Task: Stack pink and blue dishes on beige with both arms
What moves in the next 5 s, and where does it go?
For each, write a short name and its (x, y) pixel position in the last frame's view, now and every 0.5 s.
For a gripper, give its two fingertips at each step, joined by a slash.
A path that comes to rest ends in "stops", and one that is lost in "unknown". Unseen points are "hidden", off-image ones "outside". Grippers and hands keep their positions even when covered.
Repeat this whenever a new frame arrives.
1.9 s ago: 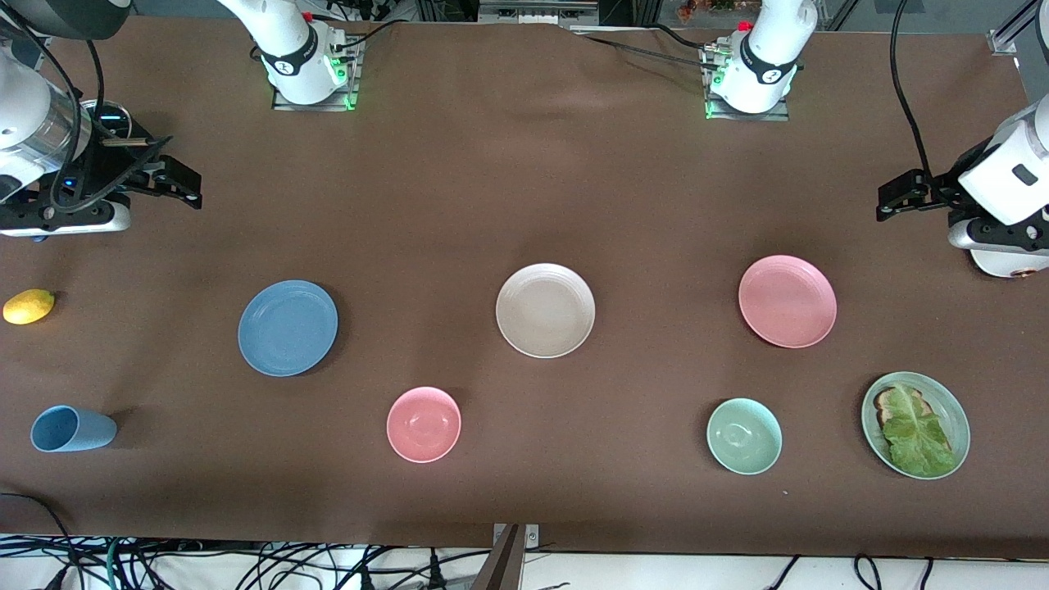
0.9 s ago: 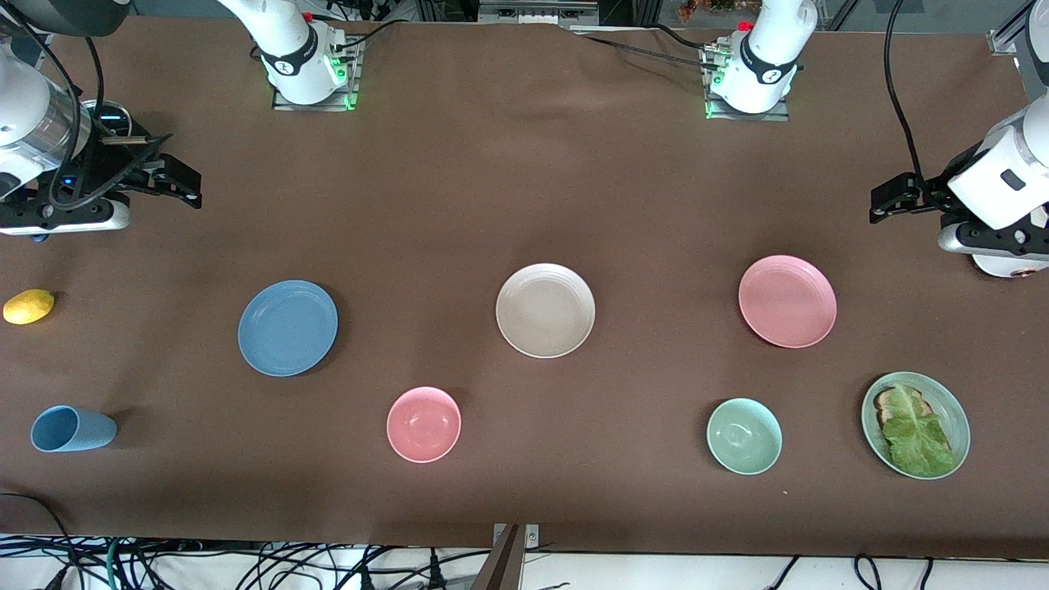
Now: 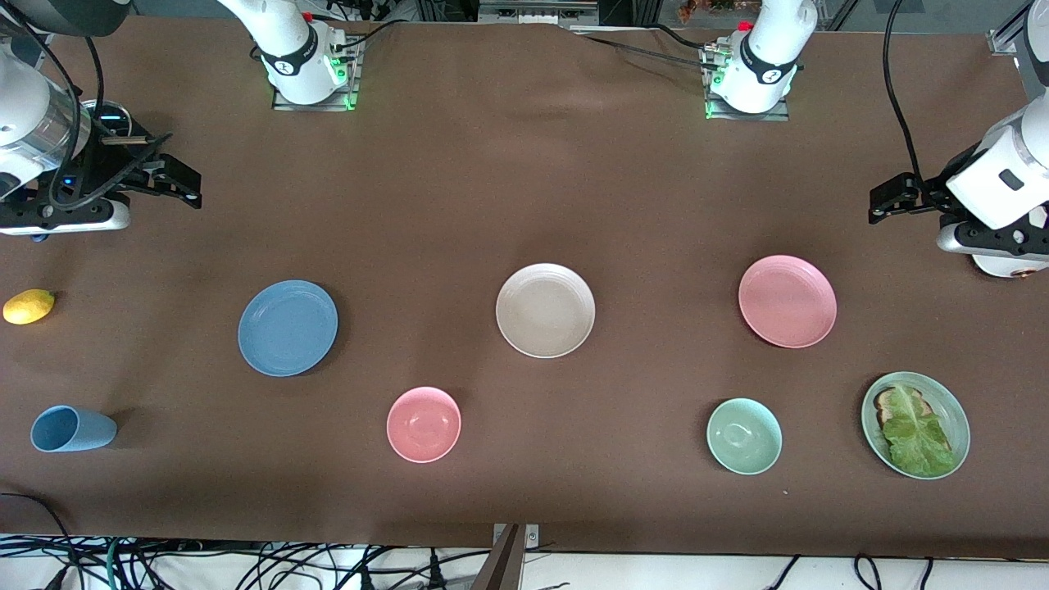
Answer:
robot's left gripper: (873, 217)/(939, 223) (872, 217)/(939, 223) (872, 217)/(939, 223) (872, 217)/(939, 223) (872, 217)/(939, 224) (872, 217)/(938, 224) (870, 219)/(936, 225) (856, 244)/(916, 249) (851, 286)/(904, 290) (843, 293)/(890, 300) (821, 295)/(863, 304)

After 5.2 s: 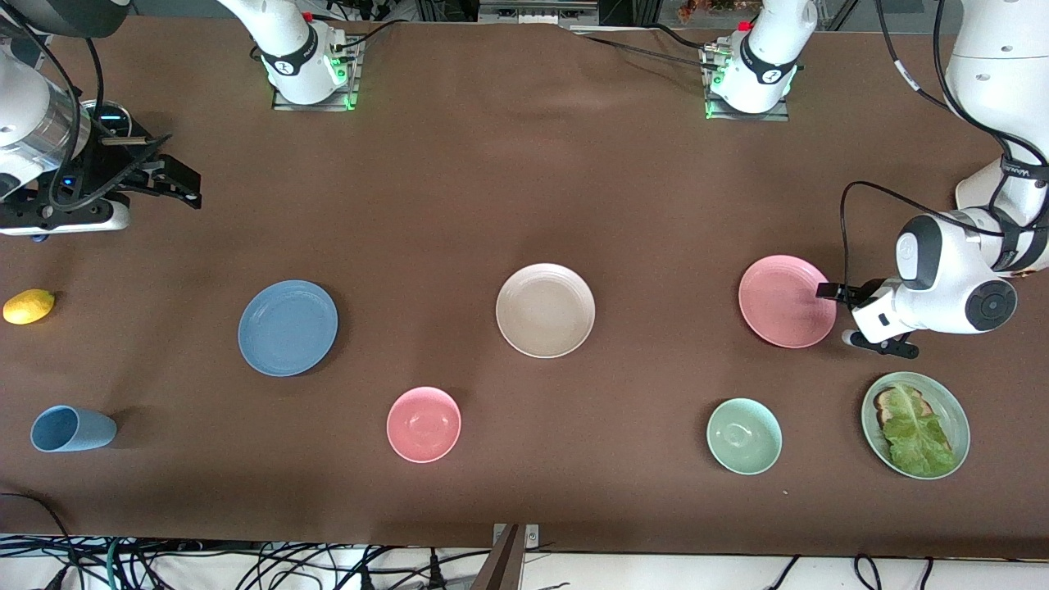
pink plate: (787, 302) (783, 300) (780, 298) (777, 297) (728, 306) (646, 301) (577, 297) (549, 293) (547, 296) (546, 304) (545, 309)
robot's left gripper: (821, 293)/(861, 303) (820, 295)/(847, 302) (823, 301)/(829, 303) (824, 303)/(827, 304) (787, 309)/(790, 310) (692, 297)/(694, 298) (623, 294)/(626, 294) (595, 288)/(598, 289) (595, 288)/(597, 289) (594, 290)/(604, 291) (589, 297)/(627, 300)
robot's right gripper: (130, 206)/(195, 203) (127, 206)/(192, 203) (127, 206)/(192, 203) (126, 206)/(192, 204) (124, 208)/(191, 205) (131, 211)/(196, 207) (133, 226)/(198, 222) (133, 225)/(197, 222) (137, 227)/(201, 223) (148, 251)/(209, 248) (150, 259)/(210, 257)

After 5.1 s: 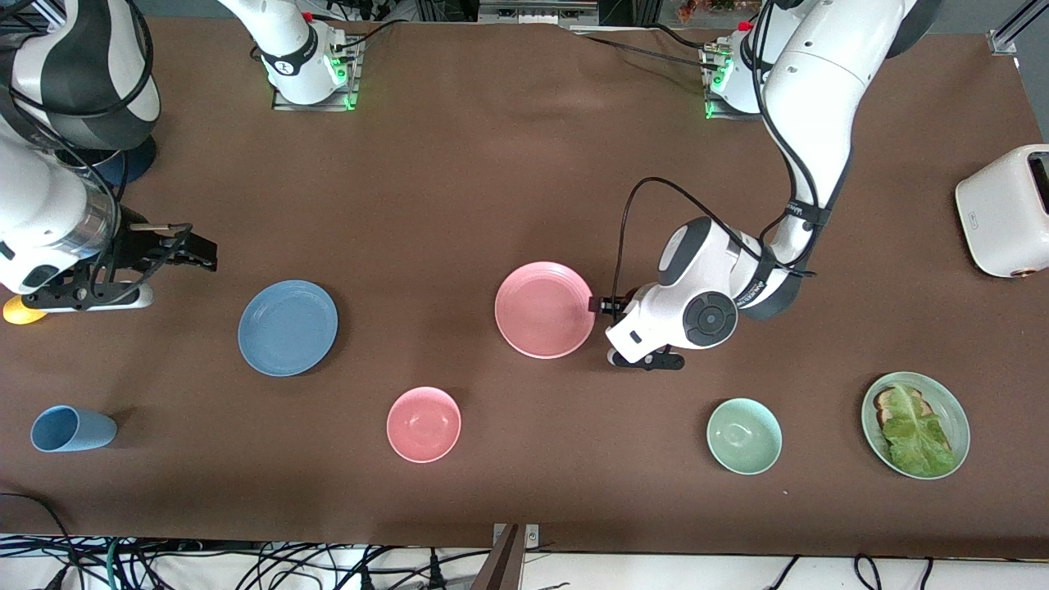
blue plate: (288, 328) (288, 328) (288, 328) (288, 328) (288, 328) (287, 326) (281, 327) (300, 333) (366, 324) (456, 304) (520, 289)
robot's left gripper: (597, 303)/(637, 306) (647, 310)/(694, 312) (713, 310)/(762, 310) (799, 307)/(848, 309) (855, 286)/(910, 286) (875, 249)/(938, 251) (883, 229)/(951, 231) stops
robot's right gripper: (151, 266)/(211, 264) (166, 311)/(220, 309) (179, 328)/(227, 324) (204, 330)/(247, 327) (216, 325)/(252, 322) (231, 325)/(243, 324) (232, 329)/(235, 328) (234, 338)/(236, 338) (302, 326)/(304, 326) (413, 286)/(415, 286) (472, 271)/(475, 272)

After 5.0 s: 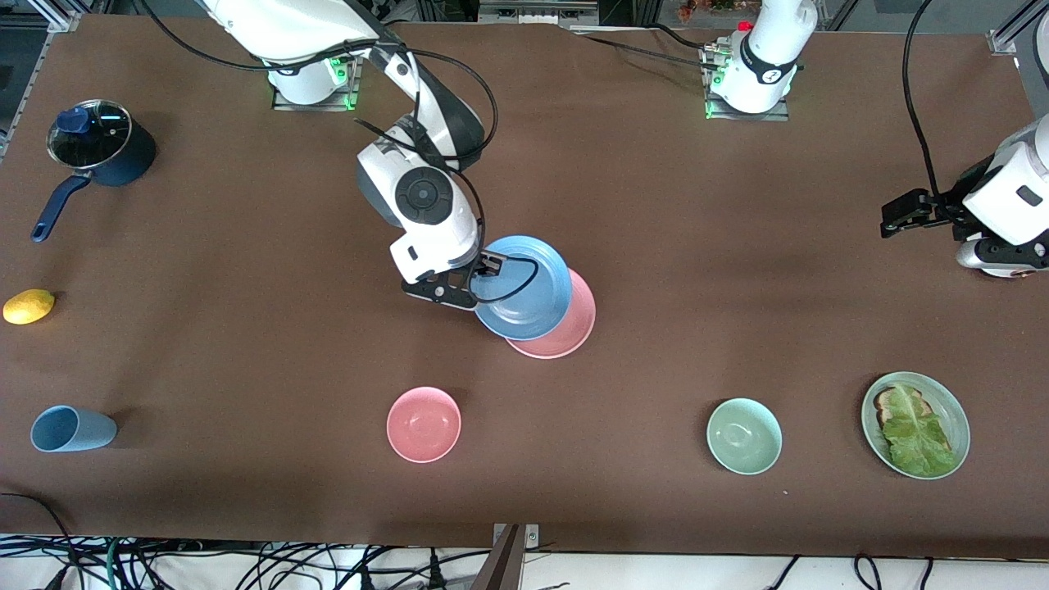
blue plate: (520, 288) (527, 293) (534, 297) (543, 307) stops
robot's right gripper: (468, 272)/(470, 273) (494, 264)/(496, 265) (488, 274)/(491, 275) (494, 286)/(496, 287) (499, 292)/(501, 292) (499, 291)/(501, 292) (491, 288)/(508, 294) (464, 285)/(507, 300) (379, 306)/(429, 316) (267, 312)/(323, 317) (172, 246)/(233, 250)

